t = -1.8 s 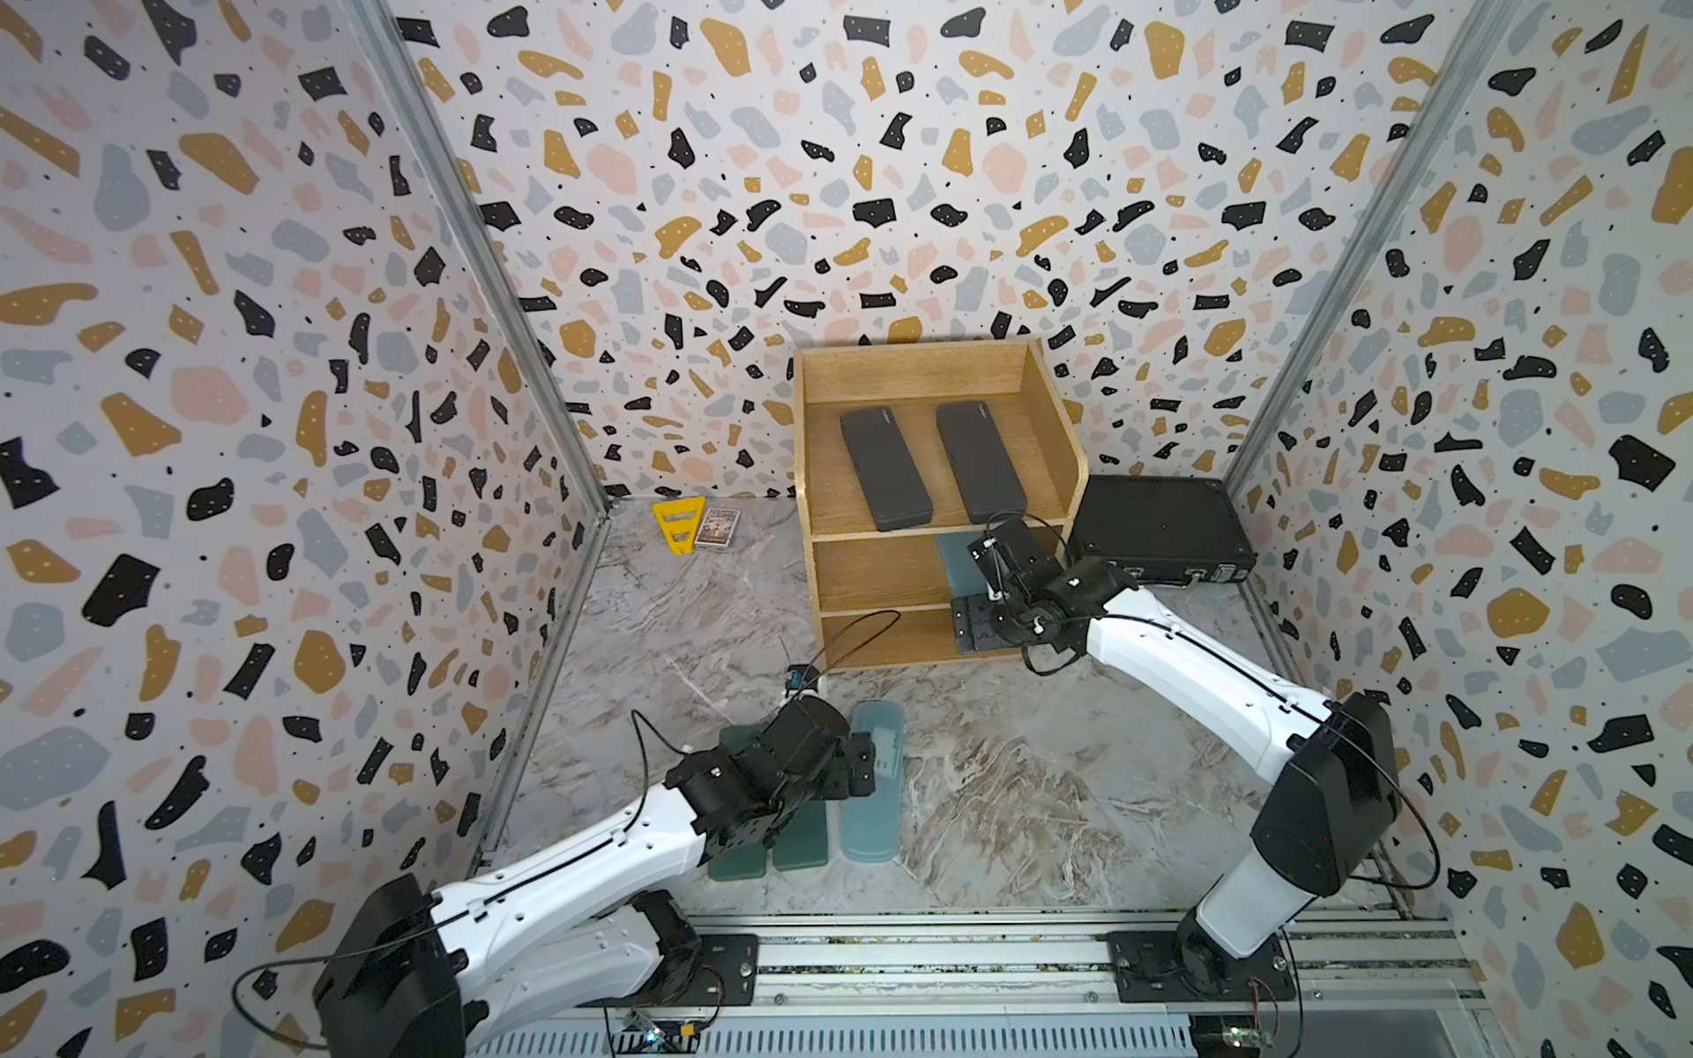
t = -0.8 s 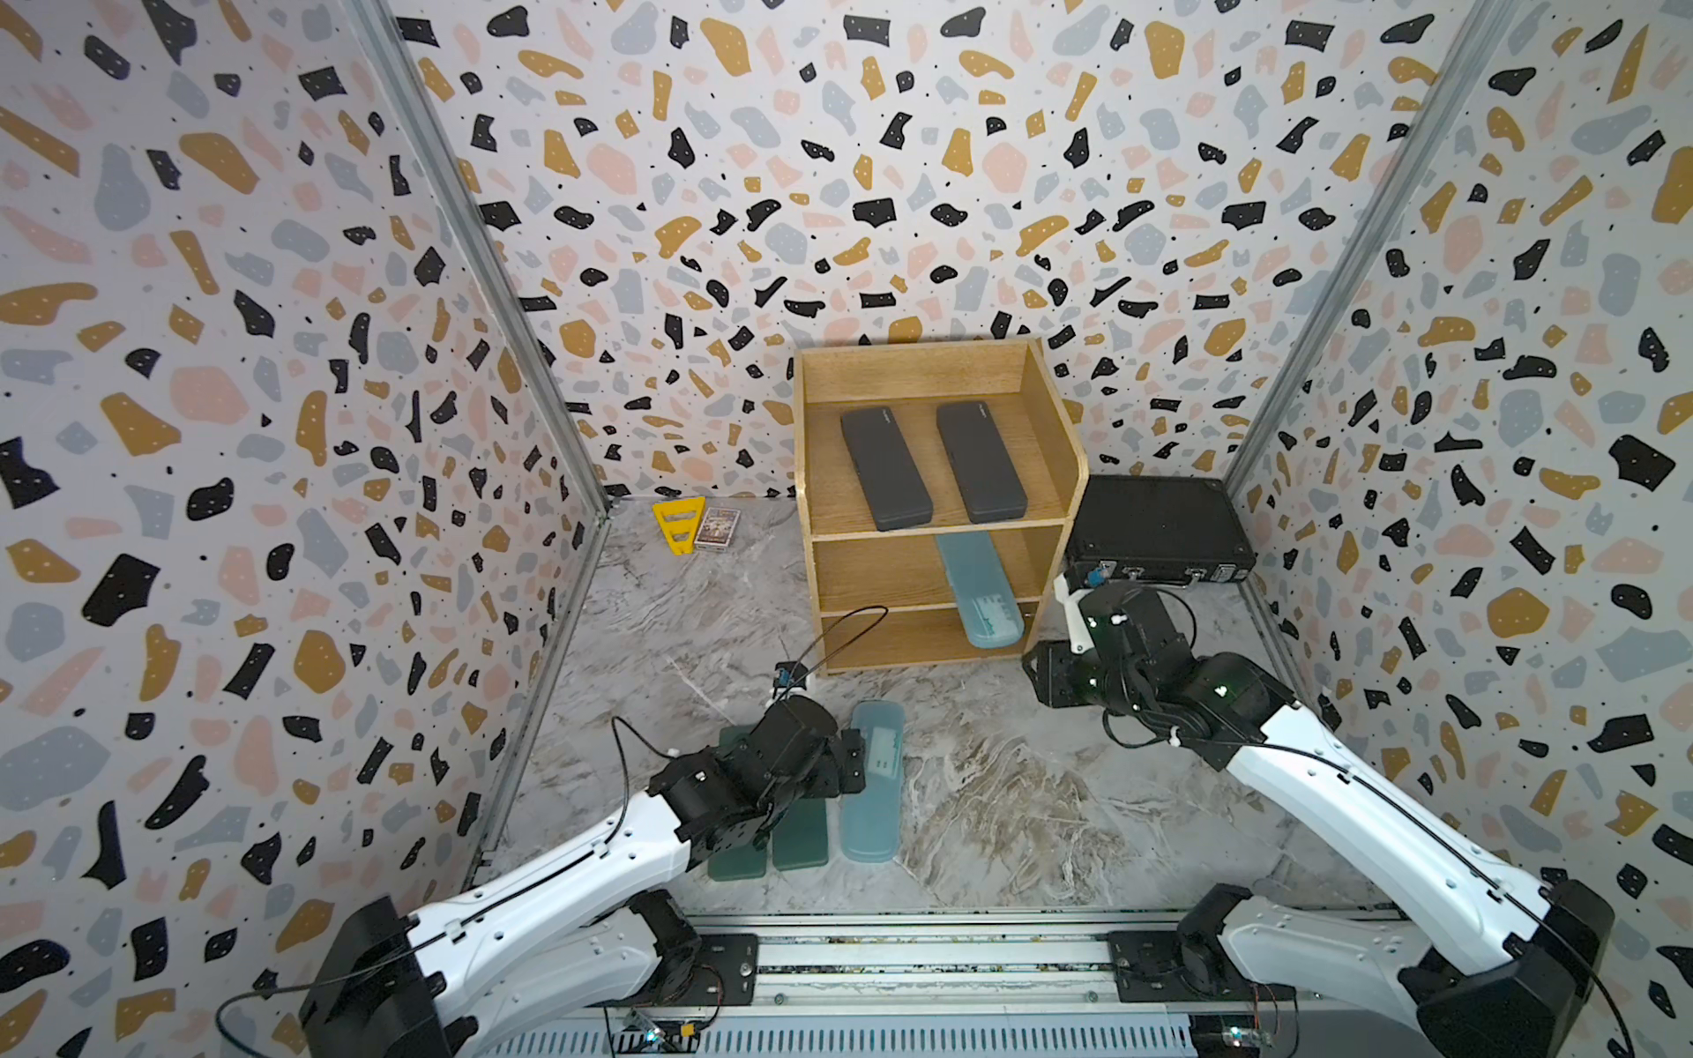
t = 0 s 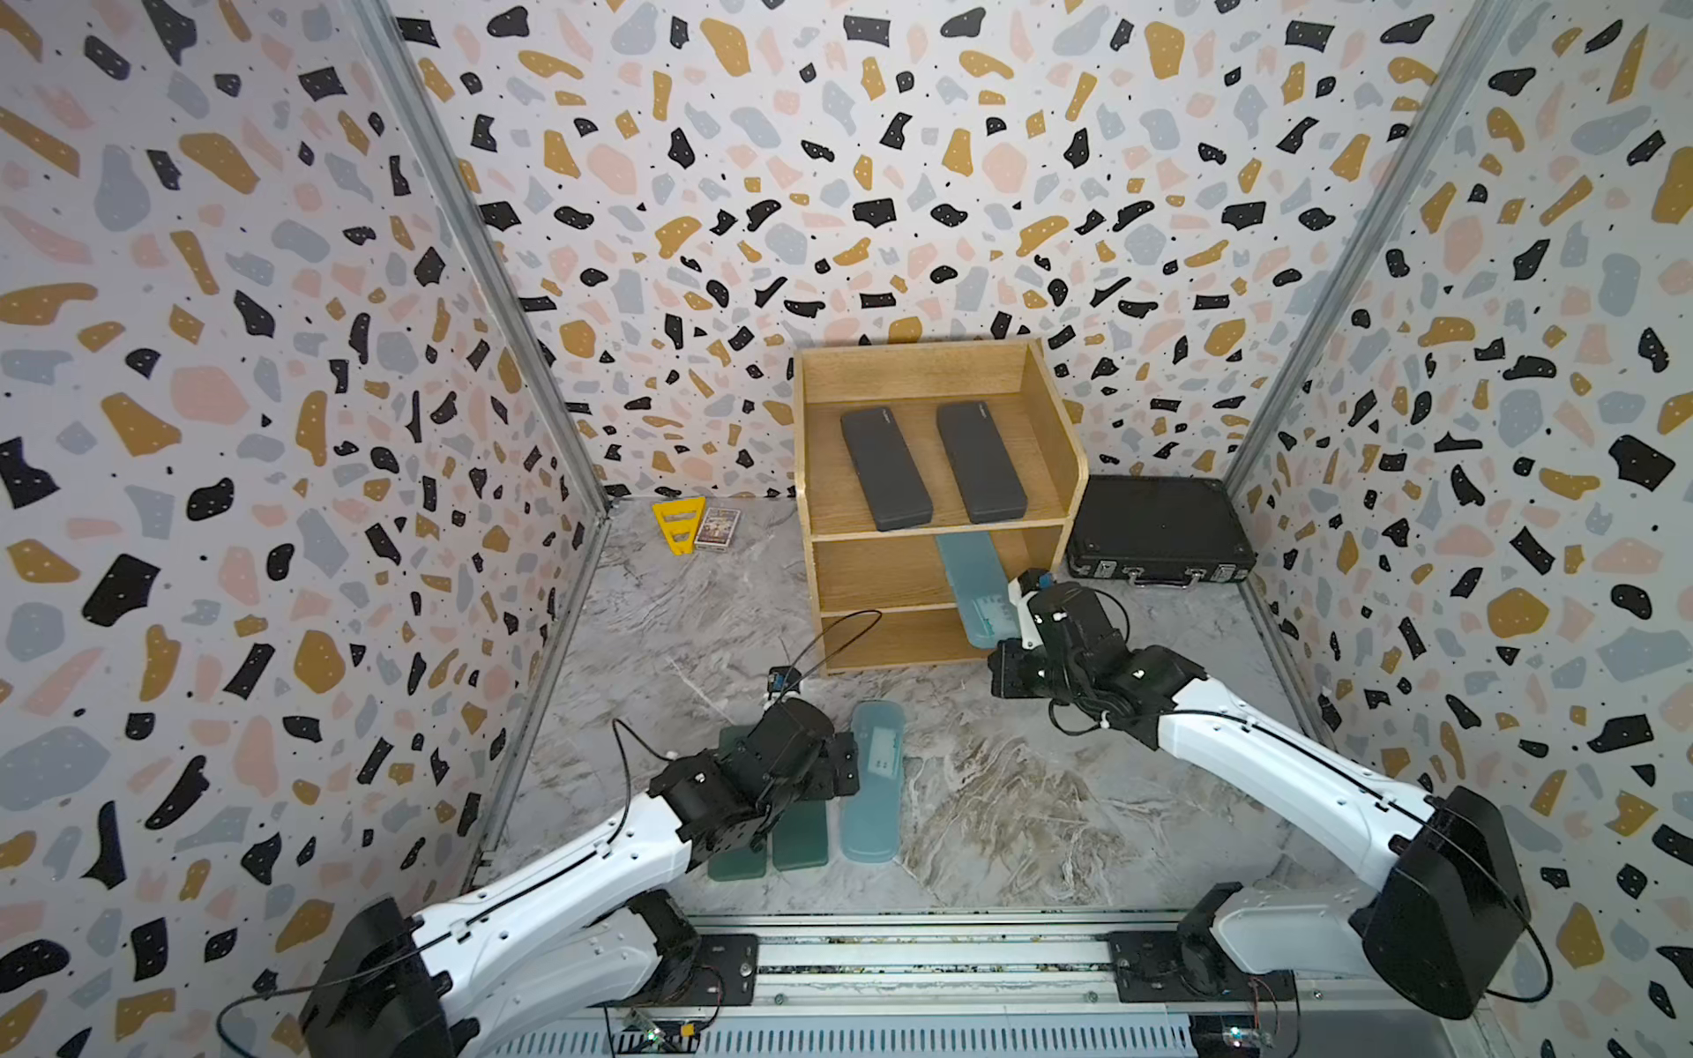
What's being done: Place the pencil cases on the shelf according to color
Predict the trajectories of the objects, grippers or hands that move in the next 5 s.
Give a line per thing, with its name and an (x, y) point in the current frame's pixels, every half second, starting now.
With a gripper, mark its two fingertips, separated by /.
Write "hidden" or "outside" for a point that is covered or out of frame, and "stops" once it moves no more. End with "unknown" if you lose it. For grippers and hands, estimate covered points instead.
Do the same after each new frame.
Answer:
left gripper: (854, 788)/(854, 738) (852, 793)/(849, 743) (865, 807)/(865, 757) (883, 823)/(886, 772) (899, 840)/(902, 790) (920, 838)/(922, 787) (907, 818)/(909, 763) (829, 823)/(827, 766) (799, 827)/(793, 772) stops
right gripper: (995, 693)/(992, 653) (984, 664)/(984, 627) (1007, 694)/(998, 653) (1041, 741)/(1022, 696) (1059, 783)/(1038, 738) (1058, 791)/(1038, 746) (1036, 806)/(1016, 762) (972, 832)/(953, 786) (912, 857)/(895, 805) (890, 875)/(870, 824) (884, 876)/(860, 825)

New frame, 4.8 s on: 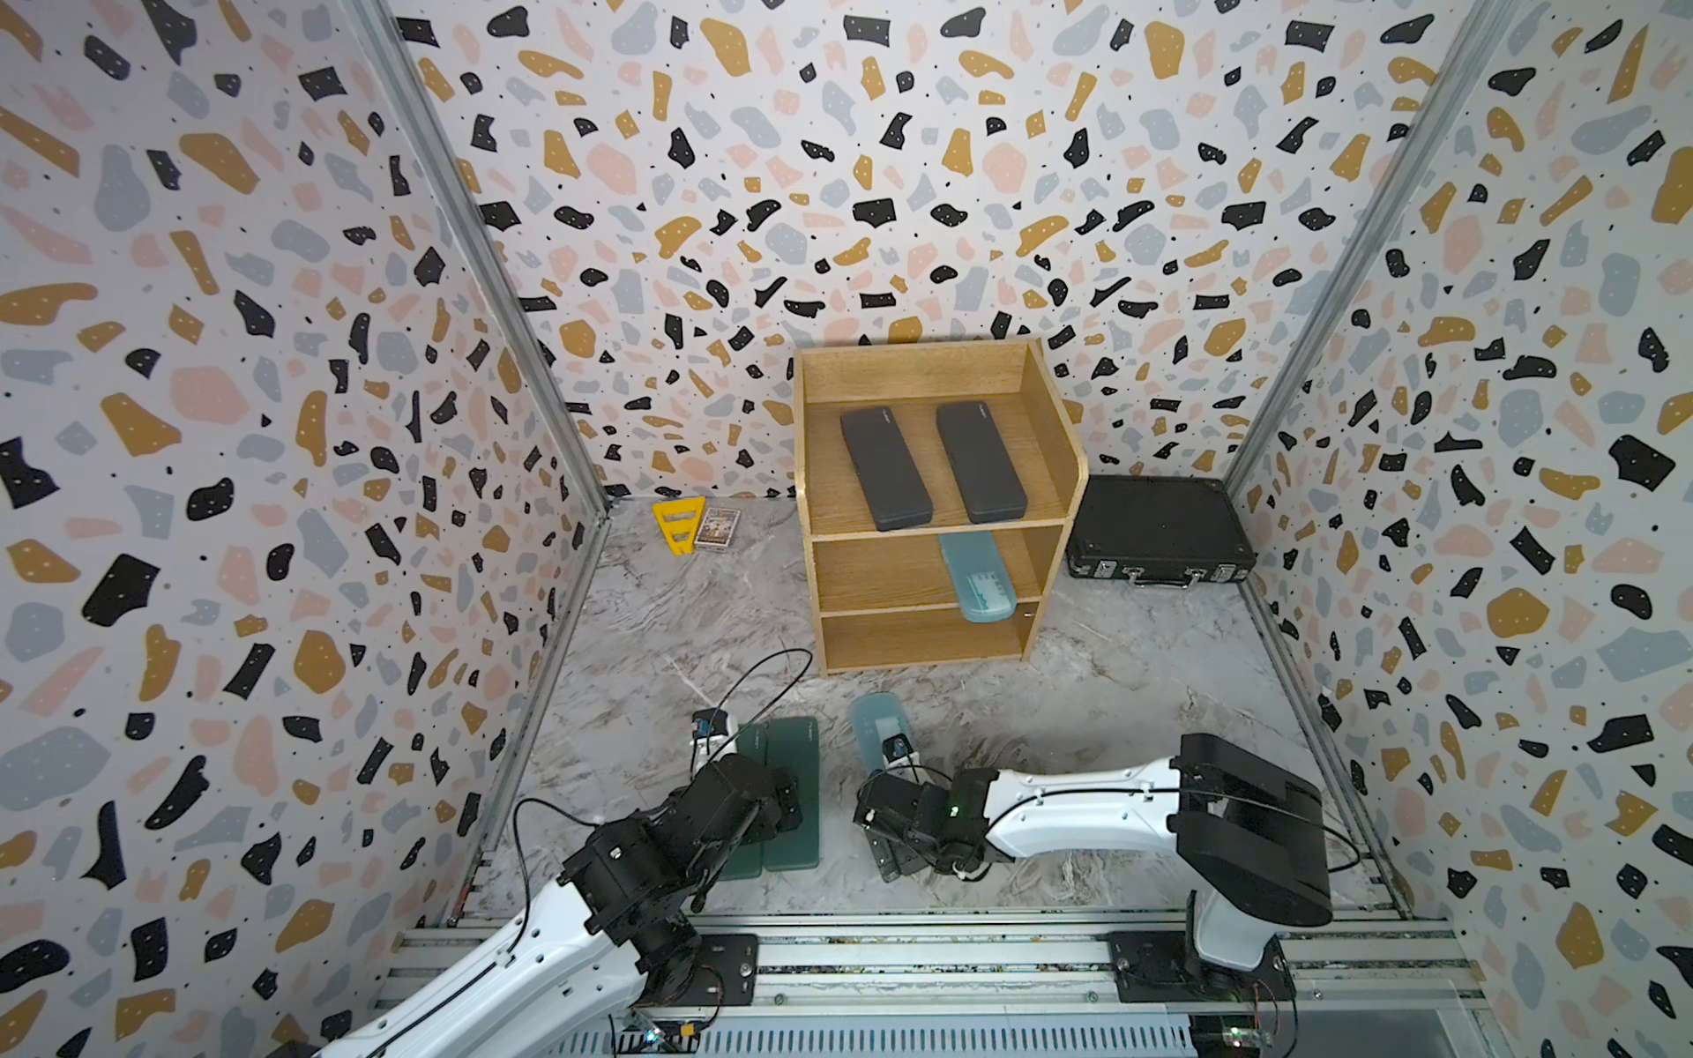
light blue pencil case: (894, 770) (894, 768) (896, 767) (899, 766) (901, 763) (899, 759) (897, 758) (900, 753) (922, 724) (917, 678) (907, 631)
right gripper: (884, 878)/(862, 825) (885, 873)/(857, 823) (888, 870)/(856, 823) (888, 871)/(852, 816) (886, 868)/(846, 804) (886, 854)/(846, 788) (882, 849)/(845, 786) (892, 843)/(855, 787) (929, 833)/(891, 775) (930, 801)/(907, 746) (913, 740)/(894, 686)

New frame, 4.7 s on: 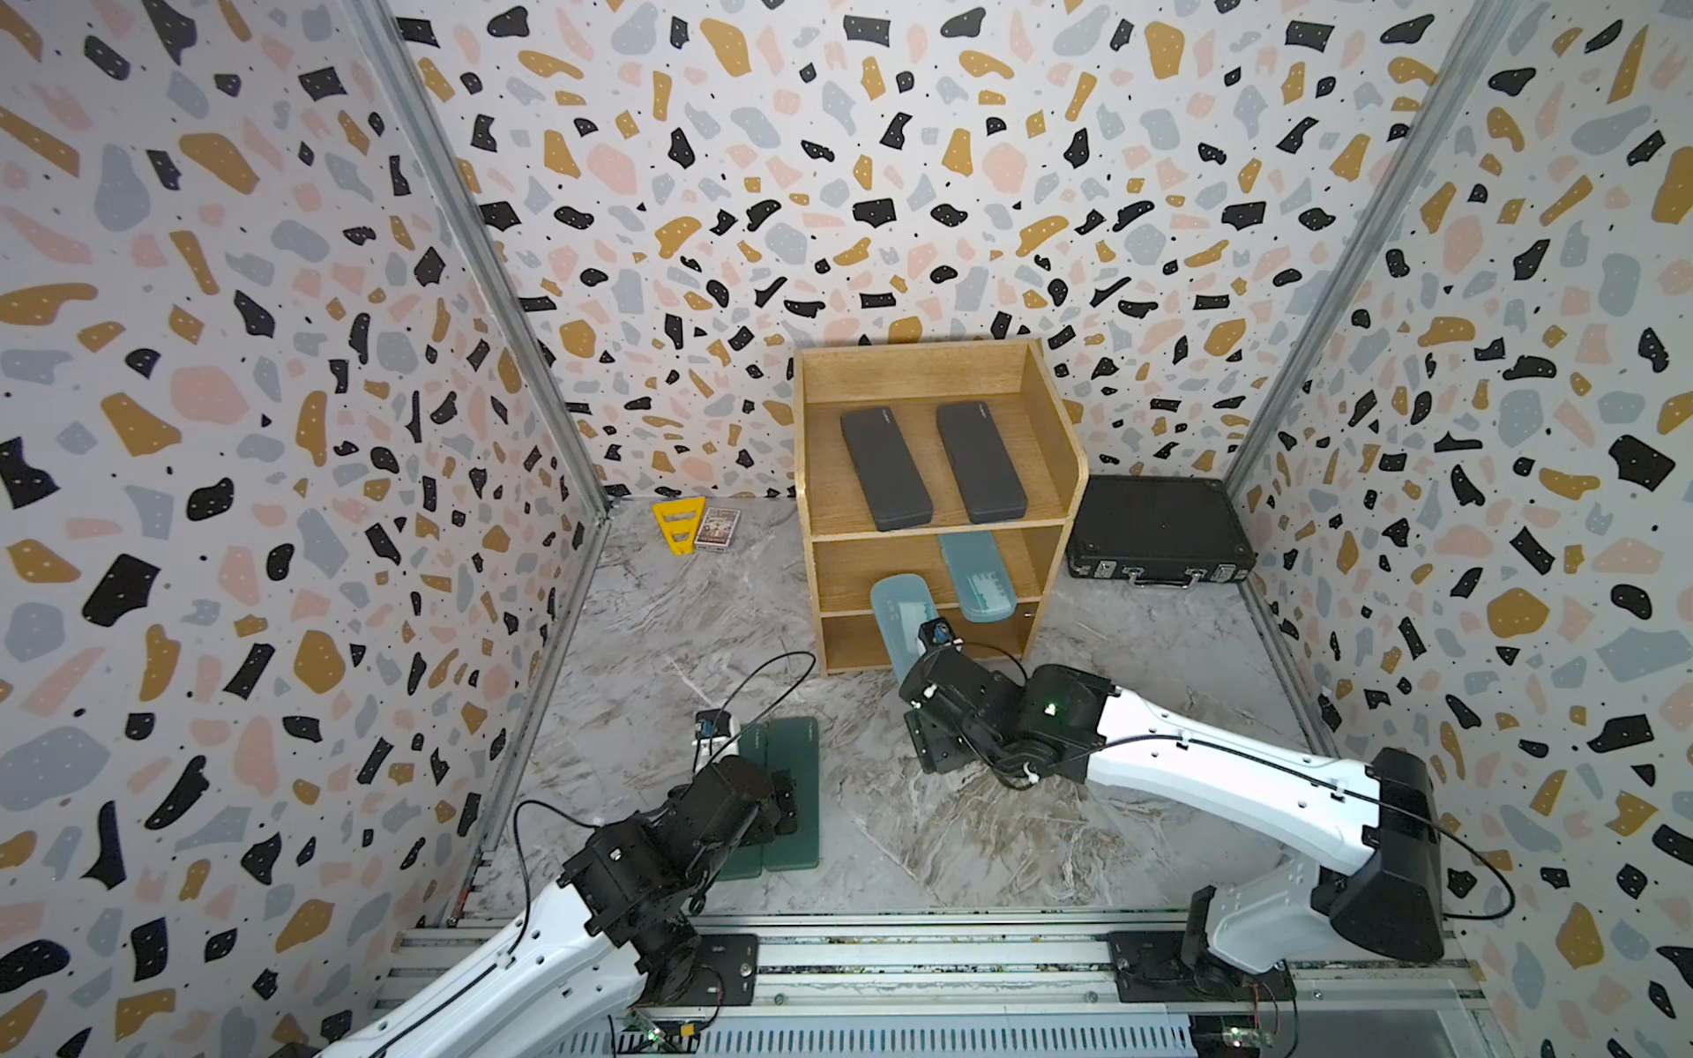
light blue pencil case: (915, 651) (901, 617) (887, 584) (876, 574) (878, 578) (879, 579) (876, 573) stops
left gripper: (794, 831)/(786, 775) (806, 819)/(799, 767) (819, 807)/(811, 760) (828, 798)/(823, 747) (829, 796)/(823, 743) (827, 797)/(820, 745) (819, 798)/(814, 748) (820, 809)/(814, 762) (826, 820)/(821, 775) (832, 828)/(830, 783) (848, 825)/(844, 776)
right gripper: (926, 770)/(905, 714) (904, 720)/(887, 668) (882, 670)/(869, 622) (868, 661)/(855, 615) (889, 673)/(876, 628) (905, 678)/(894, 634) (896, 671)/(890, 626) (888, 663)/(880, 618) (919, 707)/(906, 661) (976, 769)/(958, 722) (981, 783)/(965, 736)

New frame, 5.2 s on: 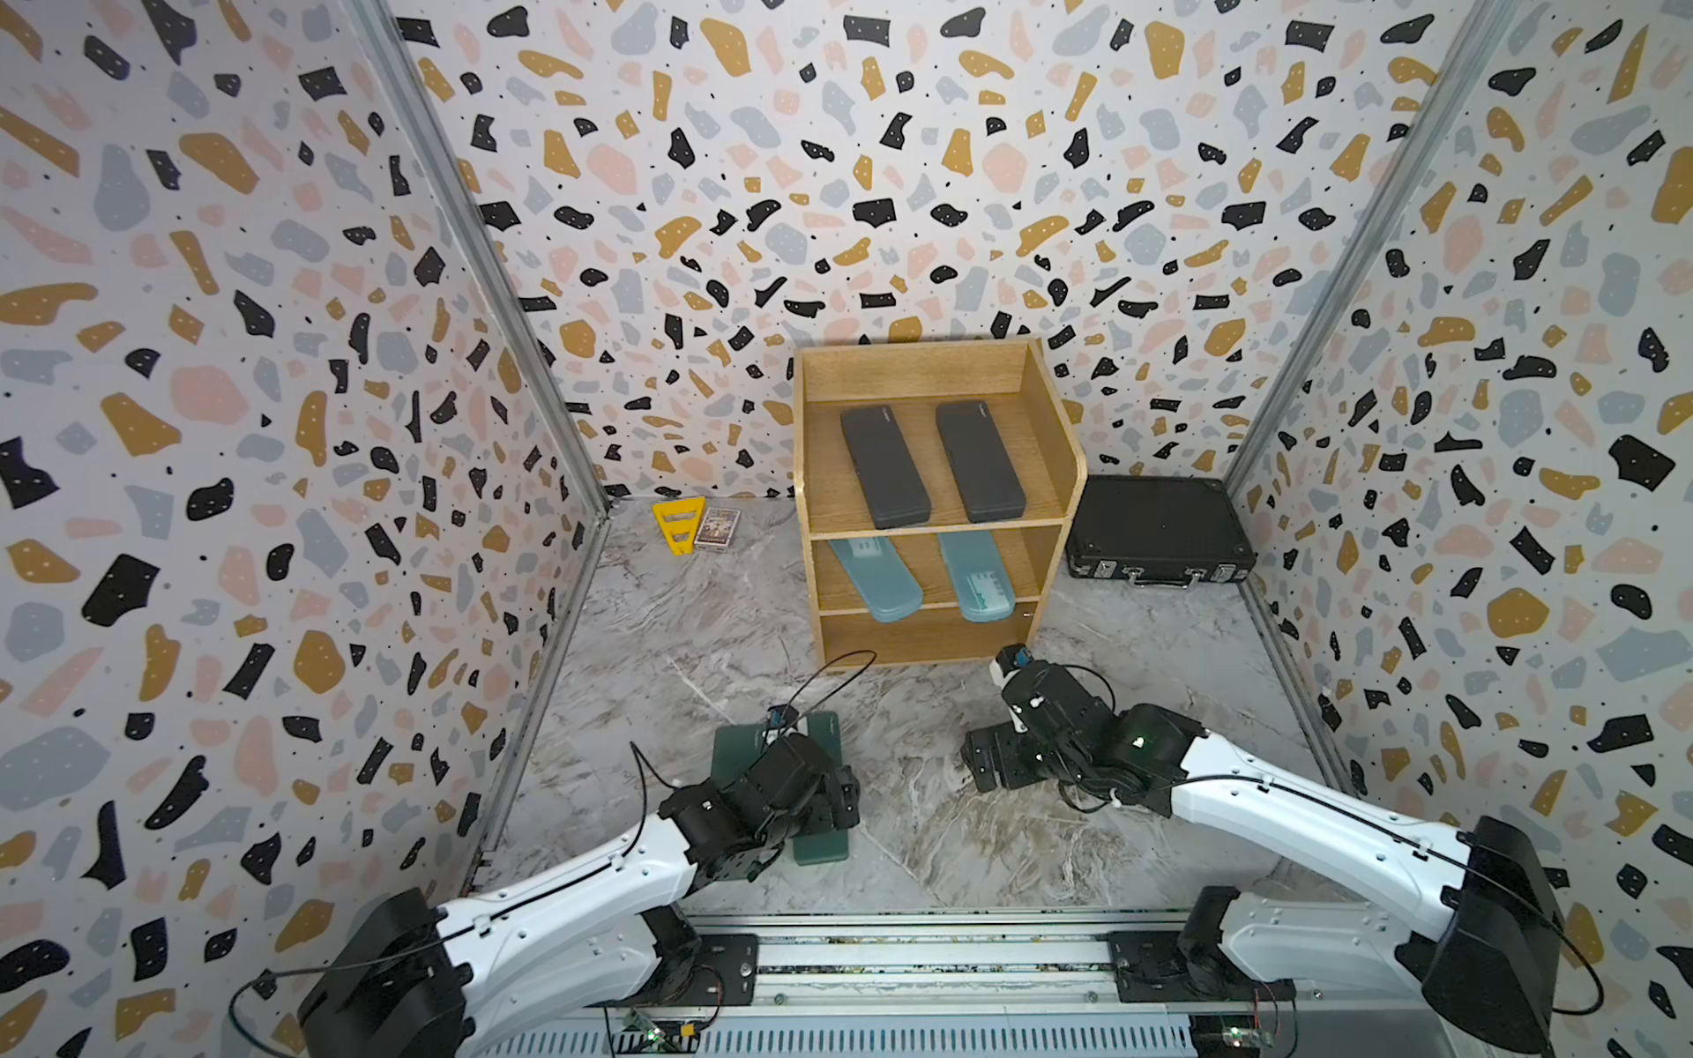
dark green pencil case: (817, 786) (817, 786) (817, 786) (819, 785) (834, 779) (870, 764) (870, 764) (870, 764) (870, 764) (863, 770) (910, 744)
left gripper: (857, 820)/(852, 770) (799, 808)/(793, 755) (753, 782)/(744, 738) (740, 781)/(726, 738) (753, 782)/(736, 735) (784, 776)/(761, 724) (786, 770)/(766, 724) (777, 774)/(758, 731) stops
right gripper: (979, 788)/(963, 741) (914, 823)/(902, 771) (826, 841)/(817, 793) (791, 872)/(776, 825) (826, 880)/(803, 836) (914, 878)/(893, 834) (916, 876)/(886, 827) (909, 865)/(871, 821) (910, 860)/(870, 817) (905, 852)/(876, 812) (938, 825)/(915, 786)

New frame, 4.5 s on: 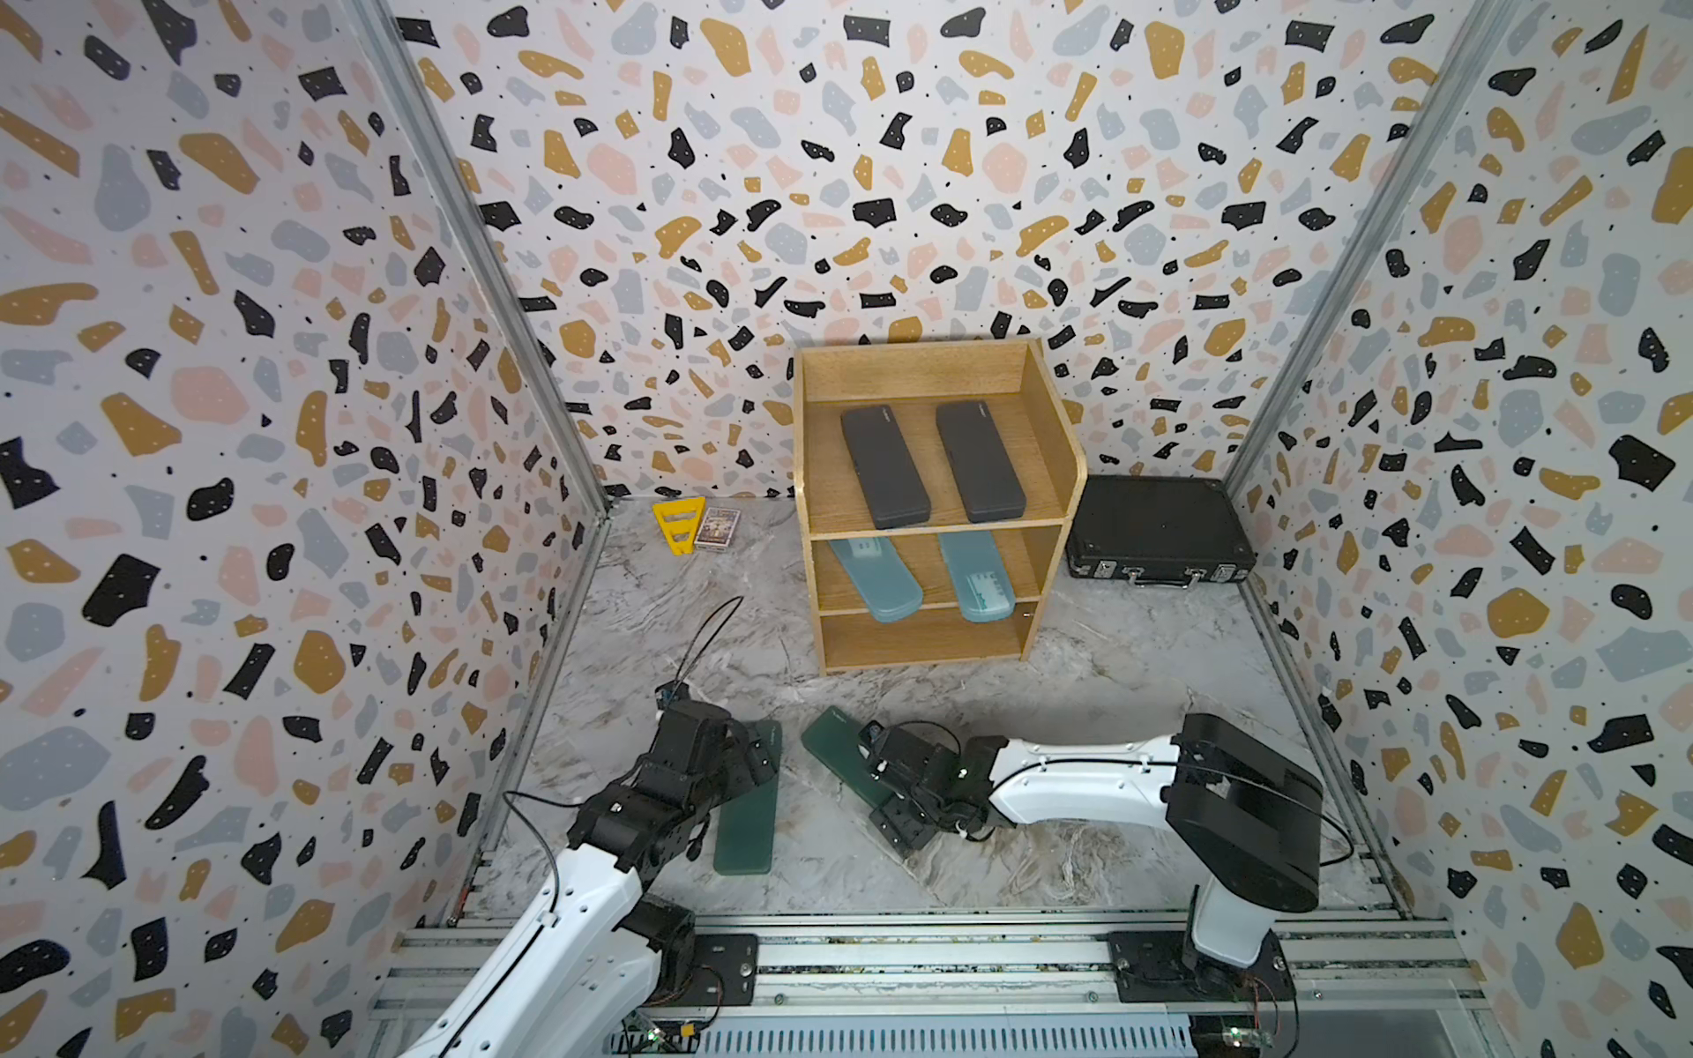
dark green pencil case: (862, 770) (910, 744) (957, 719) (993, 693) (985, 667) (976, 640) stops
left gripper: (775, 778)/(757, 735) (775, 778)/(758, 736) (775, 778)/(758, 737) (776, 776)/(760, 736) (782, 770)/(766, 725) (788, 764)/(772, 714) (786, 766)/(771, 717) (784, 767)/(770, 721) (783, 770)/(770, 725) (790, 779)/(774, 734) (799, 806)/(788, 765)
right gripper: (905, 852)/(876, 812) (938, 825)/(915, 786) (971, 799)/(955, 759) (994, 771)/(984, 732) (977, 740)/(971, 700) (960, 709)/(958, 669) (983, 730)/(979, 690) (1007, 751)/(999, 711) (997, 754)/(995, 714) (991, 725)/(986, 690) (1017, 749)/(1001, 708)

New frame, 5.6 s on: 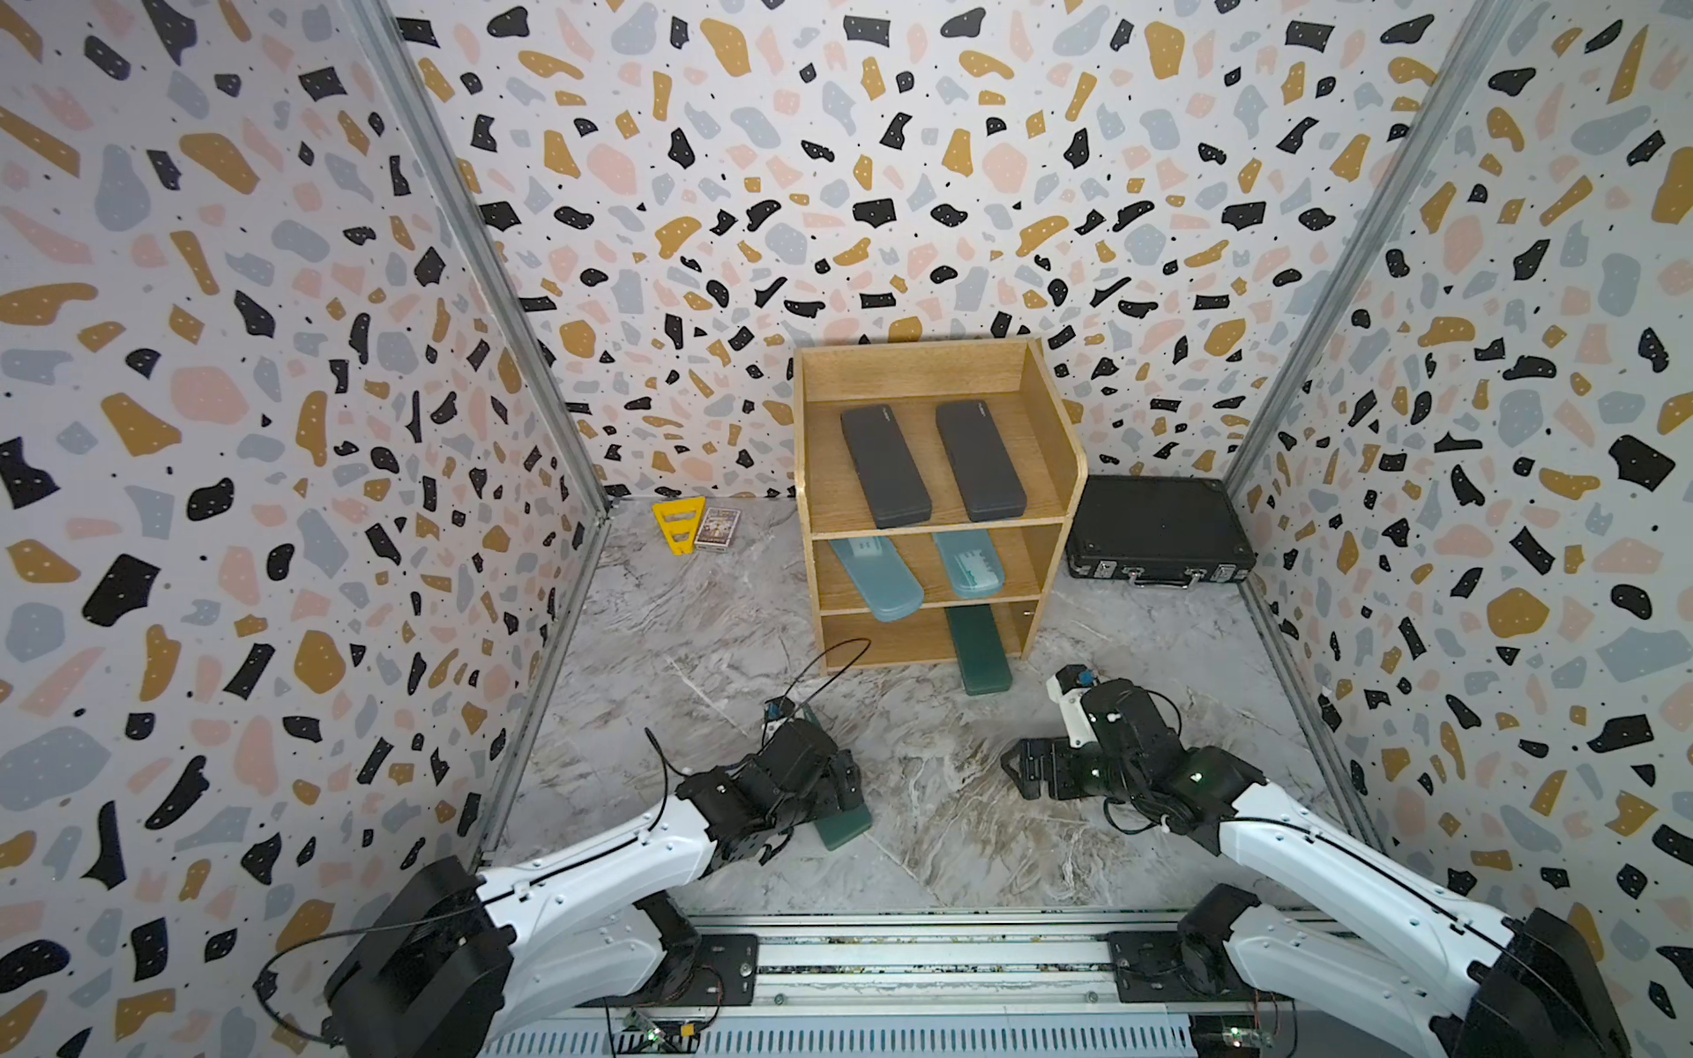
dark green pencil case: (820, 775) (820, 775) (817, 772) (817, 772) (817, 772) (817, 772) (829, 767) (896, 746) (915, 705) (896, 665) (878, 653)
left gripper: (862, 799)/(849, 754) (812, 795)/(795, 748) (766, 778)/(748, 736) (762, 783)/(741, 738) (759, 783)/(738, 738) (761, 783)/(740, 738) (763, 783)/(741, 738) (768, 785)/(747, 740) stops
right gripper: (1024, 796)/(1003, 754) (953, 832)/(929, 787) (872, 862)/(849, 810) (841, 881)/(812, 831) (836, 882)/(807, 834) (836, 874)/(805, 825) (852, 870)/(818, 820) (912, 851)/(886, 799) (923, 799)/(909, 751) (897, 750)/(884, 704) (876, 738)/(865, 690)

